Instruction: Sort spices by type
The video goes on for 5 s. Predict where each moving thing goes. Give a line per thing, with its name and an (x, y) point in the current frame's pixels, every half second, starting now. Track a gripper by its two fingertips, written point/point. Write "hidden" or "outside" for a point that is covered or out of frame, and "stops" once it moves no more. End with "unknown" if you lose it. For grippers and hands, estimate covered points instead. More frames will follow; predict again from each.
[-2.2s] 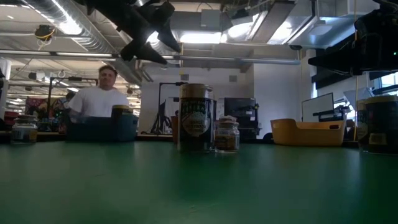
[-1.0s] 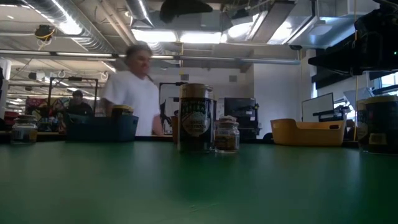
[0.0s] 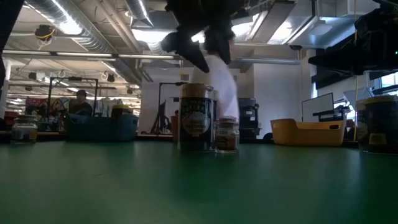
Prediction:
yellow-lidded spice jar with brown label: hidden hidden hidden hidden hidden hidden (156, 68) (137, 78) (112, 90) (93, 100) (93, 106)
robot's left gripper: (208, 71)/(228, 62) (204, 88)/(223, 81) (203, 100)/(222, 95) (199, 108)/(216, 104) (201, 110)/(212, 108) (195, 97)/(207, 96) (165, 64)/(174, 64) (119, 56)/(131, 57) (97, 77)/(110, 81) (91, 91)/(105, 96) (93, 105)/(107, 110)

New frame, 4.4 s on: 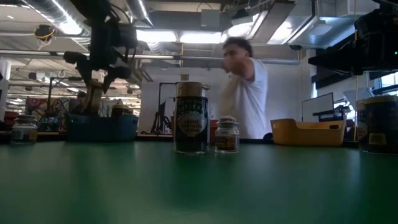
yellow-lidded spice jar with brown label: (93, 99) (93, 105) (94, 111) (92, 114) (90, 116) (91, 119) stops
robot's left gripper: (91, 89)/(105, 93) (93, 102)/(106, 107) (94, 108)/(107, 113) (87, 107)/(100, 113) (88, 108)/(102, 113) (87, 107)/(104, 114) (93, 94)/(112, 100) (118, 68)/(137, 68) (152, 59)/(167, 51) (202, 55)/(215, 37) (225, 62)/(238, 43)

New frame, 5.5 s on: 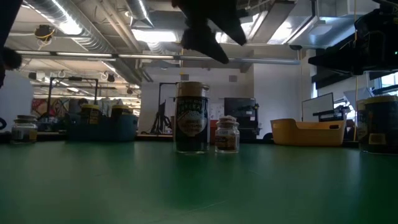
yellow-lidded dark spice jar: hidden hidden hidden hidden hidden hidden hidden hidden (1, 87) (60, 77) (89, 82)
robot's left gripper: (227, 61)/(242, 42) (162, 38)/(171, 7) (88, 48)/(77, 16) outside outside outside outside outside outside (56, 68)/(57, 66) (84, 72)/(93, 75)

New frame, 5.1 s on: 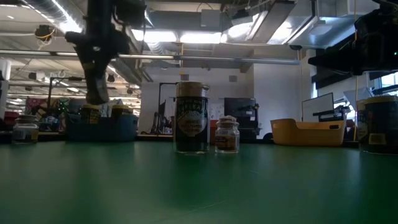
yellow-lidded dark spice jar: (95, 83) (92, 101) (91, 115) (93, 117) (96, 120) stops
robot's left gripper: (89, 76)/(99, 79) (89, 93)/(99, 96) (87, 107)/(98, 110) (89, 108)/(101, 111) (89, 107)/(104, 111) (103, 84)/(118, 86) (134, 67)/(146, 62) (165, 34)/(174, 16) (147, 47)/(150, 17) (59, 35)/outside outside

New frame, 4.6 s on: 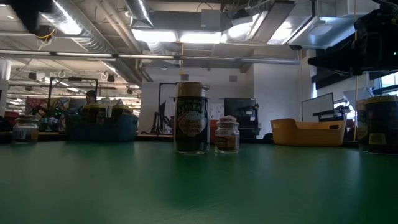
yellow-lidded dark spice jar: hidden hidden hidden hidden hidden hidden (27, 73) (63, 80) (85, 87) (86, 93) (89, 102)
robot's left gripper: (30, 31)/outside outside outside outside outside outside outside (69, 80)/(82, 74) (80, 80)/(93, 79) (81, 88)/(92, 90) (90, 100)/(101, 103)

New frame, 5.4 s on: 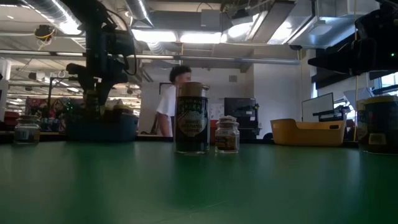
yellow-lidded dark spice jar: (92, 109) (93, 114) (94, 119) (96, 121) stops
robot's left gripper: (93, 102)/(103, 104) (93, 104)/(103, 107) (91, 112)/(101, 115) (90, 111)/(104, 115) (102, 92)/(116, 94) (147, 66)/(155, 61) (169, 65)/(172, 55) (167, 71)/(168, 61) (168, 67)/(169, 59) stops
robot's right gripper: (309, 63)/(309, 63) (309, 63)/(309, 63) (309, 63)/(309, 63) (309, 63)/(309, 63) (309, 63)/(309, 63) (309, 60)/(309, 60) (312, 42)/(312, 42) (299, 35)/(299, 36) (330, 55)/(330, 56) (369, 65)/(370, 68) (378, 88)/(396, 90)

